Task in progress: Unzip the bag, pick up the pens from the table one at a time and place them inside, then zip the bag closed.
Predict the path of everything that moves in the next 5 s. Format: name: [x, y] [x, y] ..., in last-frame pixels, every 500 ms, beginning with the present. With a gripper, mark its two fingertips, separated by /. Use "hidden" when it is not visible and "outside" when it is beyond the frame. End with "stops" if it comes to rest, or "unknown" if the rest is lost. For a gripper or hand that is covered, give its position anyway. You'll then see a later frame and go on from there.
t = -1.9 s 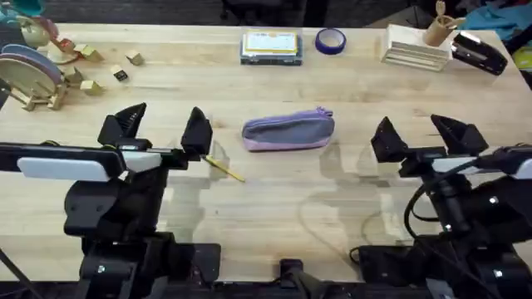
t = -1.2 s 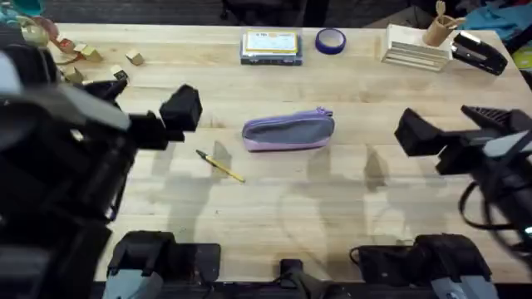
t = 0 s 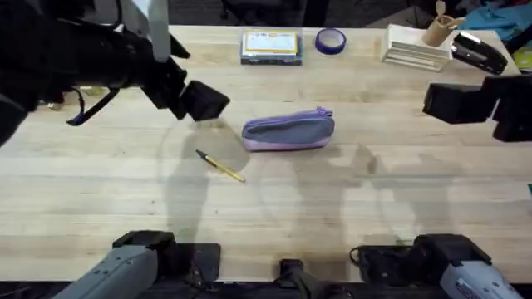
robot's left gripper: [190, 53]/[224, 88] [234, 90]/[246, 127] [250, 104]/[255, 134] [259, 107]/[263, 135] [259, 106]/[263, 135] [261, 120]/[261, 120] stops
robot's right gripper: [434, 88]/[496, 86] [434, 88]/[496, 86] [434, 88]/[496, 86] [434, 88]/[496, 86] [434, 88]/[496, 86] [434, 88]/[495, 86] [399, 79]/[444, 80] [354, 69]/[382, 77] [323, 79]/[349, 84] [312, 88]/[337, 95] [306, 98]/[330, 107]

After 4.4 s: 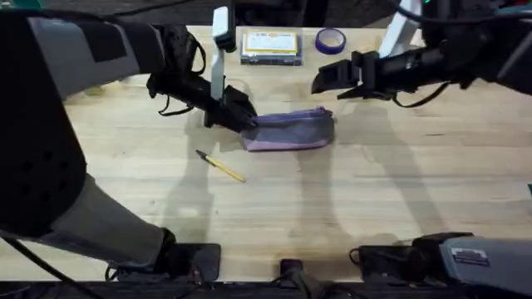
robot's left gripper: [261, 120]/[261, 120] [261, 120]/[261, 120] [260, 121]/[260, 121] [260, 121]/[260, 121] [260, 121]/[260, 121] [260, 120]/[260, 120] [260, 121]/[260, 121] [259, 120]/[259, 120] [255, 120]/[255, 120] [258, 121]/[258, 121] [257, 107]/[260, 136]
robot's right gripper: [314, 86]/[339, 92] [307, 97]/[331, 105] [306, 103]/[322, 108] [313, 105]/[315, 105] [314, 105]/[314, 105] [317, 95]/[317, 95] [302, 96]/[302, 96] [246, 103]/[246, 103] [239, 103]/[239, 103] [249, 99]/[277, 92] [270, 95]/[297, 84]

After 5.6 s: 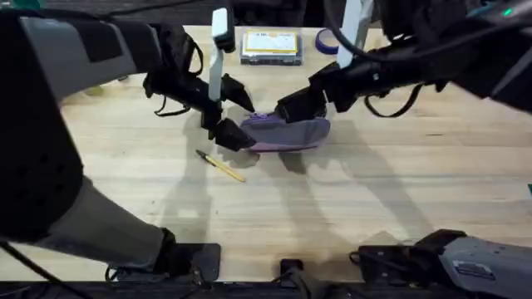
robot's left gripper: [256, 109]/[259, 138] [234, 85]/[243, 123] [230, 84]/[239, 123] stops
robot's right gripper: [276, 107]/[301, 90] [292, 92]/[318, 61] [299, 97]/[315, 53] [301, 94]/[314, 54] [302, 81]/[303, 81] [290, 103]/[290, 103] [290, 106]/[290, 106] [282, 118]/[282, 118] [273, 128]/[275, 116] [271, 138]/[277, 107] [271, 131]/[279, 97]

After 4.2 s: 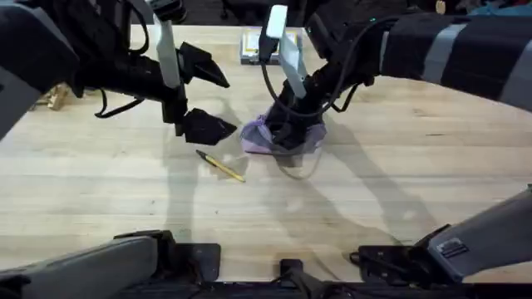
robot's left gripper: [230, 84]/[239, 123] [230, 83]/[239, 122] [226, 81]/[236, 120] [202, 81]/[216, 116] [166, 88]/[180, 128] [156, 97]/[163, 140] stops
robot's right gripper: [271, 138]/[277, 107] [272, 138]/[277, 107] [279, 130]/[287, 91] [270, 152]/[276, 105] [254, 161]/[264, 115] [228, 163]/[256, 121] [210, 186]/[237, 140] [195, 184]/[223, 146] [209, 186]/[233, 154] [216, 183]/[235, 158] [229, 169]/[229, 168]

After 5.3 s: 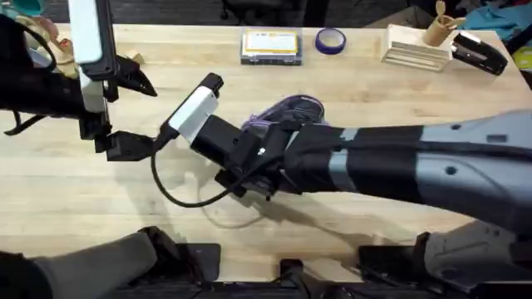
robot's left gripper: [158, 94]/[165, 137] [159, 97]/[166, 140] [162, 94]/[170, 137] [166, 91]/[175, 135] [166, 91]/[175, 135] [166, 91]/[175, 135] [167, 94]/[176, 137] [169, 90]/[179, 134] [169, 90]/[179, 134] [171, 89]/[181, 133] [218, 105]/[217, 140]
robot's right gripper: [232, 167]/[232, 167] [236, 145]/[236, 145] [268, 115]/[268, 115] [304, 108]/[304, 108] [336, 113]/[336, 113] [319, 111]/[319, 111] [295, 121]/[295, 120] [296, 135]/[283, 100] [297, 135]/[291, 98] [292, 117]/[305, 75] [278, 107]/[310, 78]

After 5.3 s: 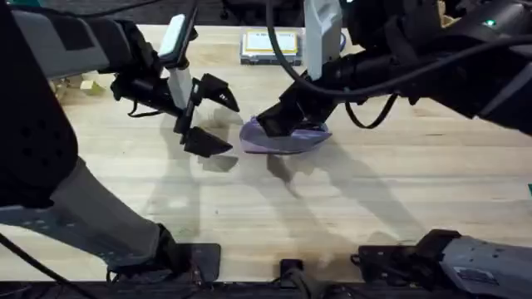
robot's right gripper: [262, 114]/[291, 86] [258, 112]/[289, 89] [243, 100]/[278, 78] [235, 112]/[267, 93] [233, 121]/[262, 104] [233, 122]/[263, 107] [235, 125]/[260, 116] [243, 123]/[251, 120] [247, 121]/[247, 121] [246, 120]/[246, 120] [247, 116]/[247, 116]

